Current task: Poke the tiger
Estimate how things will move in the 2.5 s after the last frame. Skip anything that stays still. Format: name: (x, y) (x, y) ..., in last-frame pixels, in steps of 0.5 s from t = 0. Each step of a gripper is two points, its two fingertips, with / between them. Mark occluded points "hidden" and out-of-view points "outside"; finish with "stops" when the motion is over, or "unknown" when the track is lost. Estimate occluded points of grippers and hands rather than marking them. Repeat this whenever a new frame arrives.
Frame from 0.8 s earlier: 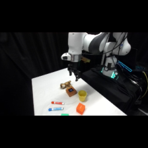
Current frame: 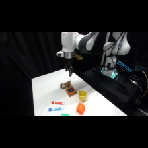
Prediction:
black robot gripper: (70, 75)/(71, 76) (69, 79)/(70, 80) (68, 82)/(69, 83) (67, 85)/(68, 86) (65, 81)/(66, 82) (65, 75)/(66, 76)

